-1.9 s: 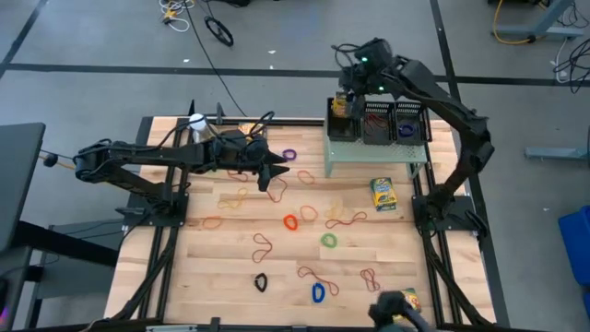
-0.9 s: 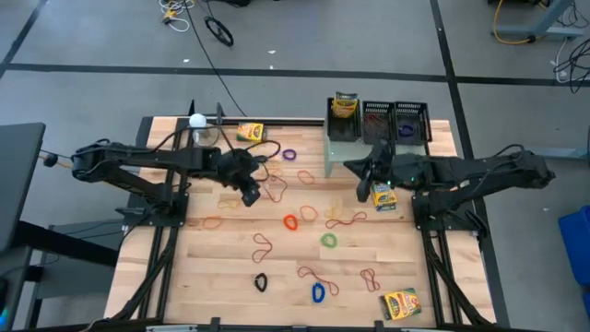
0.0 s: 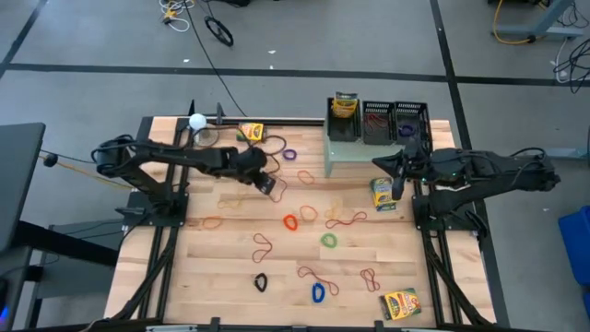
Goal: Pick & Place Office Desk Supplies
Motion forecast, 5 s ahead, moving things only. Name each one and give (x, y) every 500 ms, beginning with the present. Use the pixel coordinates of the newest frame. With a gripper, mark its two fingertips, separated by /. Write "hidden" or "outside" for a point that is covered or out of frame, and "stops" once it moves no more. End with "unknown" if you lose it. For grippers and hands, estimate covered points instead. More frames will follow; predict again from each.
red rubber band: (276, 189) (276, 189) (276, 189) (281, 187) (295, 183) (292, 176) (291, 169) (303, 165) hidden (373, 118) (375, 124)
robot's left gripper: (264, 178)/(268, 181) (264, 172)/(272, 177) (265, 175)/(266, 176) (269, 171)/(269, 171) (284, 169)/(285, 169) (289, 166)/(289, 167) (291, 161)/(291, 162) (287, 155)/(288, 157) (275, 150)/(276, 155) (286, 167)/(286, 167) (285, 167)/(285, 167)
robot's right gripper: (372, 161)/(372, 161) (370, 164)/(370, 163) (370, 161)/(370, 161) (359, 166)/(359, 165) (307, 187)/(311, 179) (295, 175)/(299, 167) (290, 173)/(291, 166) (292, 167)/(292, 166) (340, 127)/(340, 127) (372, 103)/(372, 103) (370, 112)/(375, 112)

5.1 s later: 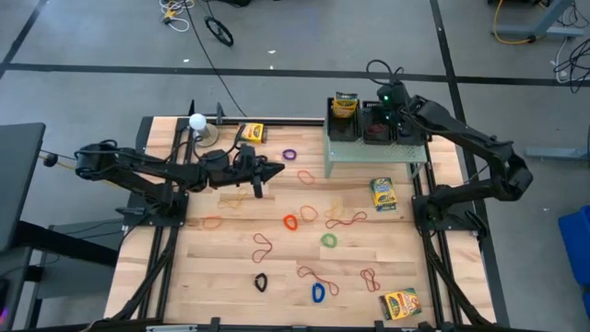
robot's right gripper: (371, 113)/(378, 112) (370, 117)/(378, 114) (353, 161)/(354, 160) (340, 222)/(341, 220) (331, 242)/(334, 234) (332, 235)/(332, 234) (352, 201)/(353, 200) (406, 128)/(407, 128) (416, 111)/(417, 111) (416, 111)/(420, 114) (402, 117)/(408, 118)

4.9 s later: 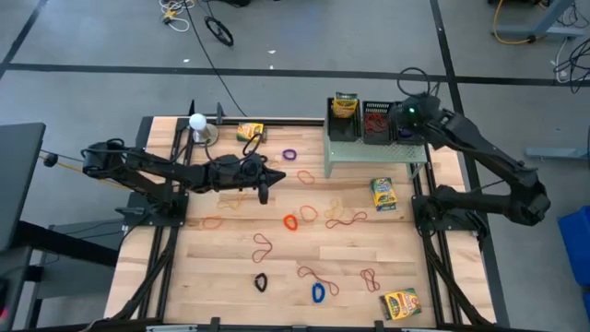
robot's left gripper: (286, 174)/(286, 175) (283, 170)/(283, 171) (282, 170)/(282, 170) (246, 195)/(246, 195) (245, 201)/(246, 202) (263, 212)/(265, 216) (265, 230)/(265, 235) (268, 229)/(267, 235) (264, 240)/(263, 246) stops
robot's right gripper: (403, 116)/(411, 119) (383, 138)/(384, 137) (361, 172)/(361, 171) (359, 169)/(360, 168) (355, 174)/(355, 174) (348, 192)/(348, 192) (347, 191)/(347, 191) (346, 183)/(346, 182) stops

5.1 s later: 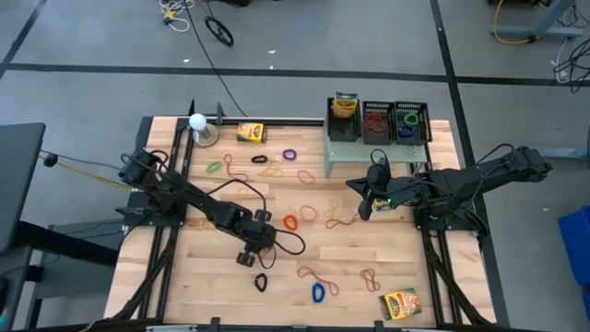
red rubber band: (263, 247) (264, 243) (285, 212) (295, 196) (297, 188) (297, 183) (297, 177) (329, 168) (369, 126) (376, 121) (376, 124)
robot's left gripper: (267, 242)/(265, 248) (266, 229)/(266, 229) (275, 198)/(275, 198) (285, 194)/(285, 194) (293, 180)/(293, 180) (298, 172)/(298, 172) (298, 165)/(299, 166) (290, 151)/(291, 156) (302, 164)/(302, 165) (302, 167)/(302, 167) (285, 171)/(285, 172)
robot's right gripper: (346, 183)/(347, 182) (346, 183)/(347, 182) (346, 182)/(346, 182) (339, 175)/(339, 175) (311, 196)/(315, 189) (295, 182)/(300, 172) (292, 172)/(293, 171) (319, 157)/(319, 156) (371, 103)/(371, 103) (372, 103)/(372, 103) (370, 106)/(377, 105)

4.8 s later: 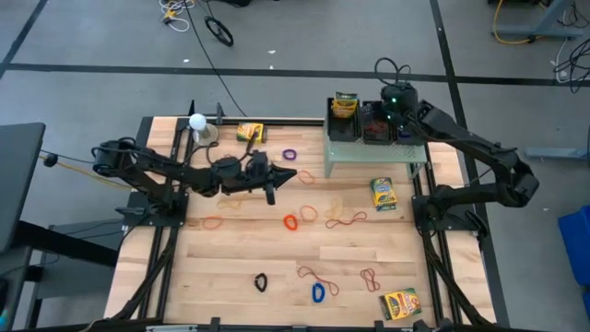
yellow crayon box: (400, 303) (400, 303) (400, 303) (400, 303) (400, 303) (400, 303) (401, 305) (396, 306) (386, 306) stops
robot's left gripper: (296, 170)/(296, 170) (281, 170)/(281, 170) (281, 169)/(281, 170) (282, 170)/(282, 171) (282, 172)/(282, 173) (282, 174)/(282, 174) (282, 174)/(282, 175) (282, 174)/(282, 175) (282, 175)/(282, 175) (282, 176)/(283, 176) (283, 182)/(283, 182)
robot's right gripper: (370, 105)/(373, 104) (367, 100)/(377, 97) (370, 123)/(370, 123) (365, 159)/(365, 159) (369, 239)/(369, 238) (396, 289)/(396, 288) (397, 299)/(394, 291) (395, 298)/(395, 298) (389, 284)/(389, 283) (387, 299)/(383, 289) (379, 299)/(370, 292)

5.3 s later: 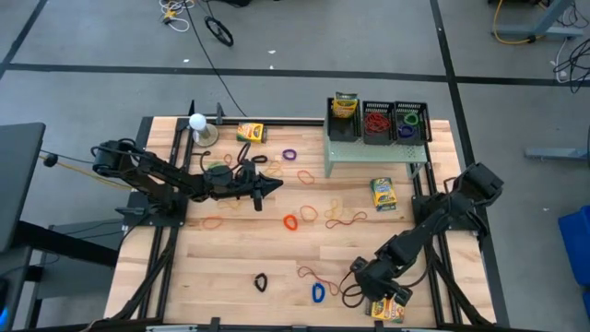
yellow crayon box: (385, 307) (379, 304) (362, 291) (332, 251) (315, 230) (315, 224) (315, 223) (315, 223) (314, 223) (312, 222) (305, 219)
robot's left gripper: (283, 182)/(283, 183) (283, 183)/(283, 183) (283, 183)/(283, 184) (283, 184)/(283, 184) (283, 187)/(283, 188) (289, 200)/(291, 207) (291, 214)/(292, 223) (286, 219)/(286, 224) (286, 217)/(287, 221) (286, 211)/(289, 216) (295, 215)/(299, 221)
robot's right gripper: (379, 299)/(371, 293) (375, 291)/(375, 291) (361, 275)/(361, 275) (340, 237)/(340, 237) (322, 219)/(322, 219) (316, 206)/(316, 206) (313, 210)/(315, 204) (310, 214)/(310, 206) (314, 215)/(314, 215) (310, 210)/(310, 210) (306, 208)/(306, 208)

